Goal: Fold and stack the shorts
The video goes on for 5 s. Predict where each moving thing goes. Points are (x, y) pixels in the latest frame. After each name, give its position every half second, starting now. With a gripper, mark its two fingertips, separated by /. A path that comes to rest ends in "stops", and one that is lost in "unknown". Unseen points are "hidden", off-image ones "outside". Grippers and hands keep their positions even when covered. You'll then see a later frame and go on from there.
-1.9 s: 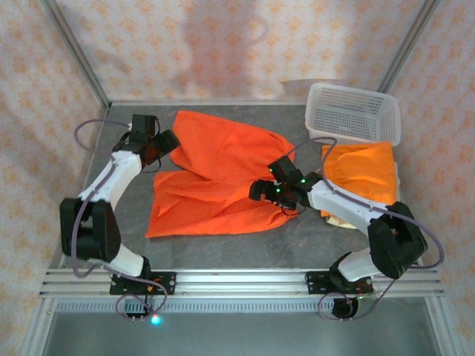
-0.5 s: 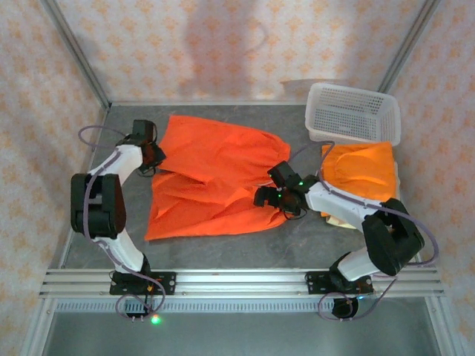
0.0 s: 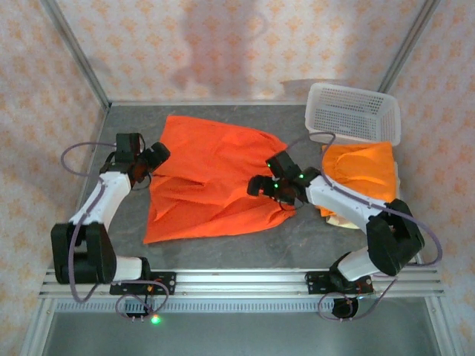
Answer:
red-orange shorts: (212, 180) (215, 174) (219, 167) (221, 162) (221, 162) (221, 163) (221, 163) (215, 159) (207, 154) (208, 151) (214, 149)
robot's left gripper: (147, 168)/(164, 153) (166, 196)/(183, 179) (168, 189)/(185, 174) (144, 181)/(162, 163) (147, 227)/(159, 210) (150, 223)/(157, 215) (151, 222)/(153, 220) (150, 195)/(150, 195) (120, 160)/(120, 160) (121, 133)/(121, 133) (151, 102)/(151, 102)
robot's right gripper: (253, 191)/(277, 197) (232, 156)/(255, 162) (243, 139)/(263, 147) (251, 135)/(271, 145) (270, 148)/(290, 160) (283, 193)/(298, 204) (283, 195)/(292, 200) (288, 190)/(288, 190) (291, 167)/(291, 167) (291, 169)/(291, 169) (291, 171)/(291, 171)

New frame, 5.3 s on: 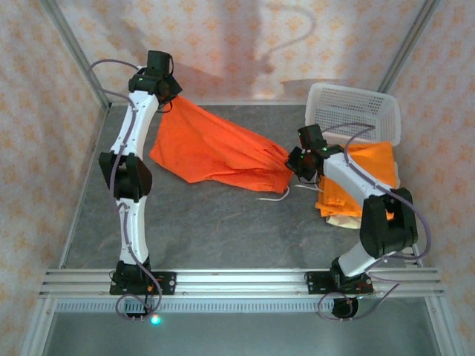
red-orange shorts: (217, 148) (219, 149) (221, 150) (224, 152) (214, 177) (214, 177) (212, 176) (214, 177) (252, 171) (263, 167) (258, 171)
robot's left gripper: (167, 93)/(167, 93) (159, 98)/(180, 82) (181, 143)/(199, 129) (177, 161)/(195, 147) (165, 194)/(184, 178) (161, 186)/(180, 170) (161, 189)/(180, 173) (158, 189)/(178, 173) (156, 188)/(175, 172) stops
robot's right gripper: (290, 166)/(292, 168) (288, 142)/(304, 160) (260, 150)/(277, 165) (265, 149)/(282, 163) (268, 157)/(288, 170) (278, 177)/(295, 184) (273, 184)/(283, 188) (284, 181)/(285, 181) (318, 149)/(319, 149) (287, 142)/(288, 141) (222, 161)/(248, 161)

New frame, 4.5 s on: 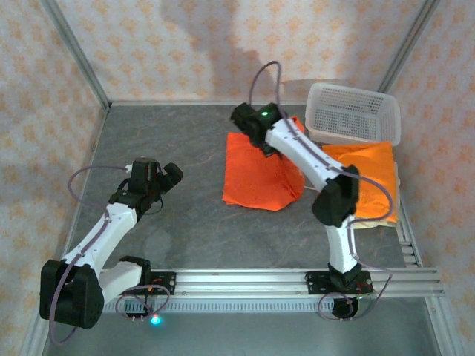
red-orange shorts: (263, 167) (258, 171) (258, 171) (258, 171) (256, 171) (255, 171) (241, 173) (230, 174) (230, 174) (230, 174) (237, 174)
robot's left gripper: (156, 188)/(175, 172) (158, 185)/(176, 169) (204, 167)/(224, 155) (229, 169)/(245, 161) (236, 175)/(241, 173) (234, 155)/(234, 155) (203, 179)/(203, 179) (194, 166)/(214, 159) (207, 189)/(226, 181) (207, 188)/(226, 180) (205, 184)/(223, 174)
robot's right gripper: (286, 142)/(286, 142) (223, 160)/(249, 161) (282, 154)/(306, 165) (286, 165)/(309, 175) (288, 166)/(311, 177) (288, 166)/(311, 177) (284, 168)/(306, 179) (273, 163)/(293, 173) (257, 162)/(276, 170) (248, 169)/(261, 172) (256, 173)/(256, 173)

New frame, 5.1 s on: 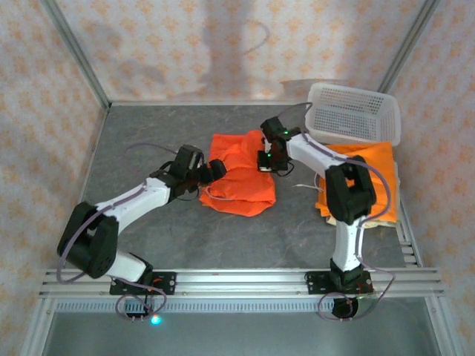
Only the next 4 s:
red-orange shorts: (239, 174) (294, 176) (341, 176) (353, 171) (352, 174) stops
robot's left gripper: (203, 180)/(222, 169) (198, 174)/(219, 162) (197, 175)/(218, 163) (193, 174)/(215, 163) (152, 169)/(177, 157) (139, 178)/(166, 166) (129, 182)/(157, 171) (125, 179)/(152, 169) (130, 174)/(157, 167)
robot's right gripper: (263, 171)/(264, 171) (321, 163)/(322, 162) (358, 151)/(359, 150) (385, 158)/(403, 154) (355, 135)/(384, 149) (338, 139)/(358, 155) (345, 139)/(360, 159) (336, 165)/(358, 178) (321, 163)/(345, 169)

